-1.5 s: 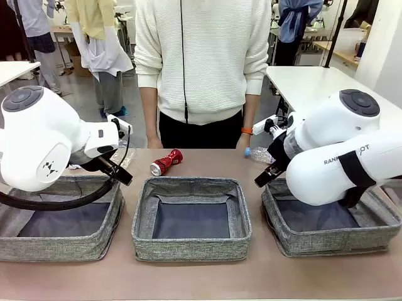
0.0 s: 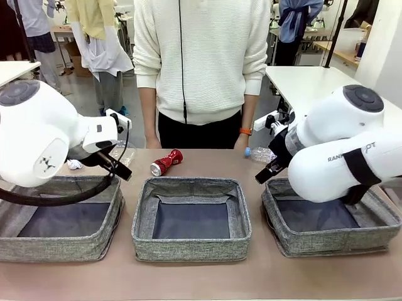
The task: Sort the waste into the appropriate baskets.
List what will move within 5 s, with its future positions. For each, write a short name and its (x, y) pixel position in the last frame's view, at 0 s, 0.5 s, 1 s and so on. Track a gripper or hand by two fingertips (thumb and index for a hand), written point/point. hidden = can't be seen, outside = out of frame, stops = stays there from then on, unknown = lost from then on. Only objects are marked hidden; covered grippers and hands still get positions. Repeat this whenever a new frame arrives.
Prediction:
hand on the left: (161, 154)/(156, 162) (161, 154)/(156, 162) (161, 154)/(156, 162) (161, 154)/(156, 162) (160, 153)/(155, 162) (162, 125)/(152, 133) (140, 119)/(125, 134) (142, 120)/(126, 135) (143, 121)/(128, 135) stops
robot's left gripper: (127, 176)/(106, 163) (109, 135)/(83, 117) (99, 132)/(83, 127) outside outside outside outside outside (85, 147)/(65, 153) (100, 151)/(79, 155) (113, 151)/(89, 152)
robot's right gripper: (276, 161)/(256, 176) (307, 130)/(283, 146) (310, 158)/(289, 158) outside outside outside stops

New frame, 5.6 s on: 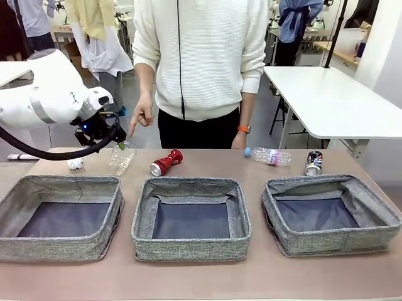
clear plastic cup: (122, 157) (122, 157) (122, 157) (121, 157) (121, 157) (107, 155) (85, 151) (82, 140) (111, 117) (179, 65) (205, 42)
hand on the left: (144, 122)/(130, 137) (145, 122)/(132, 138) (146, 123)/(133, 138) (146, 123)/(132, 138) (145, 123)/(132, 138) (145, 132)/(133, 145) (144, 145)/(136, 156) (143, 154)/(138, 162) (141, 154)/(136, 162) (143, 154)/(137, 162) (148, 154)/(143, 163)
hand on the right: (232, 151)/(236, 160) (231, 151)/(235, 160) (231, 151)/(235, 160) (231, 151)/(235, 160) (230, 152)/(234, 160) (228, 151)/(231, 160) (224, 149)/(228, 158) (220, 149)/(224, 158) (217, 150)/(220, 159) (215, 151)/(219, 160) (221, 151)/(224, 160)
robot's left gripper: (122, 148)/(99, 150) (133, 161)/(111, 163) (133, 162)/(114, 163) (131, 162)/(114, 163) (126, 162)/(116, 162) (111, 156)/(101, 158) (83, 133)/(69, 139) (82, 141)/(68, 148) (121, 117)/(105, 123) (207, 67)/(188, 73) (220, 53)/(200, 59)

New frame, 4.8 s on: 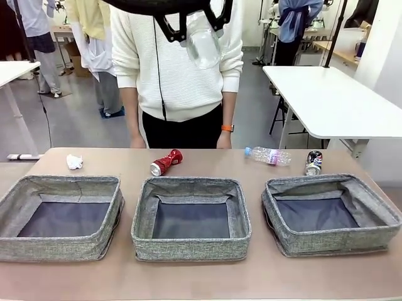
clear plastic cup: (205, 41) (205, 44) (205, 43) (205, 43) (205, 43) (205, 43) (205, 55) (201, 116) (200, 158) (205, 173) (202, 195)
hand on the left: (146, 154)/(141, 162) (152, 154)/(147, 163) (159, 154)/(154, 163) (170, 150)/(164, 159) (185, 140)/(178, 151) (192, 142)/(185, 155) (192, 145)/(185, 159) stops
hand on the right: (217, 150)/(221, 159) (225, 151)/(229, 160) (231, 152)/(235, 161) (235, 152)/(239, 161) stops
robot's left gripper: (219, 52)/(200, 58) (218, 55)/(199, 60) (219, 55)/(199, 60) (219, 55)/(199, 60) (219, 55)/(199, 60) (219, 55)/(199, 60) (219, 55)/(199, 60) (216, 95)/(198, 99) (209, 175)/(193, 177) (222, 173)/(194, 176) (223, 169)/(190, 170)

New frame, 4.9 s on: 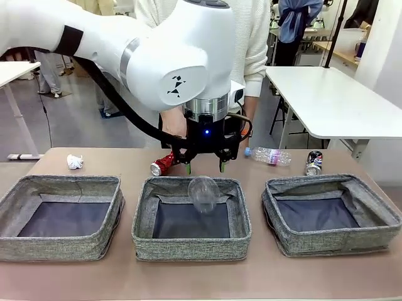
clear plastic cup: (204, 194) (193, 201) stops
hand on the left: (191, 146)/(183, 161) (188, 140)/(180, 154) (167, 149)/(162, 159) (148, 152)/(144, 161) (145, 153)/(140, 162) (150, 154)/(145, 162) (159, 153)/(154, 162) stops
hand on the right: (236, 152)/(239, 161) (234, 152)/(237, 161) (223, 152)/(227, 161) (218, 152)/(222, 161) (219, 152)/(222, 161) (223, 152)/(226, 161) (229, 152)/(233, 161) (233, 149)/(239, 156) (265, 132)/(274, 139) (280, 128)/(304, 138) (282, 129)/(309, 140)
robot's left gripper: (221, 170)/(192, 171) (226, 165)/(190, 166) (239, 133)/(201, 143) (121, 86)/(104, 115) outside outside/(7, 141) (1, 102)/(7, 136) stops

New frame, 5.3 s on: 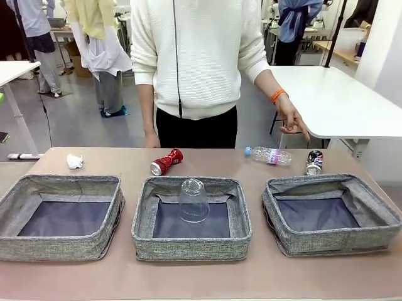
black soda can: (314, 163) (314, 163) (314, 163) (314, 163) (314, 163) (316, 163) (322, 165) (323, 165) (325, 165) (326, 166) (338, 155)
hand on the right: (281, 129)/(309, 140) (280, 129)/(307, 140) (279, 130)/(307, 140) (279, 130)/(306, 141) (278, 132)/(306, 142) (278, 133)/(306, 144) (280, 134)/(307, 146) (280, 133)/(308, 145) (281, 133)/(309, 144) (282, 132)/(308, 143) (277, 129)/(298, 139)
robot's right gripper: outside (365, 152)/(343, 147) (366, 150)/(342, 145) (337, 148)/(315, 143) (331, 150)/(308, 147) (330, 158)/(307, 154) (331, 168)/(308, 163) (325, 169)/(312, 166) (324, 170)/(313, 167) (323, 170)/(313, 168) (329, 163)/(319, 161)

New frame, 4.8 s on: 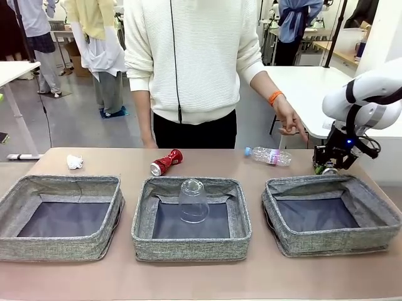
black soda can: (326, 166) (357, 138) (348, 131) (340, 124) (258, 116) (214, 85) (210, 58) stops
hand on the left: (158, 154)/(153, 163) (158, 154)/(153, 162) (151, 154)/(146, 162) (145, 154)/(140, 162) (142, 153)/(137, 162) (141, 152)/(136, 161) (142, 153)/(137, 162) (147, 154)/(142, 162) (154, 154)/(149, 162) (157, 154)/(152, 162) (159, 154)/(154, 162)
hand on the right: (281, 130)/(307, 141) (272, 128)/(285, 135) (249, 137)/(258, 145) (226, 146)/(231, 155) (217, 148)/(222, 157) (216, 149)/(220, 158) (218, 150)/(223, 159) (223, 151)/(227, 160) (228, 151)/(232, 160) (236, 138)/(238, 148) (272, 122)/(285, 135)
robot's right gripper: (324, 170)/(314, 167) (355, 143)/(342, 140) (374, 152)/(360, 149) (349, 136)/(334, 132) (247, 135)/(228, 131) (218, 99)/(196, 96) (217, 73)/(195, 68) stops

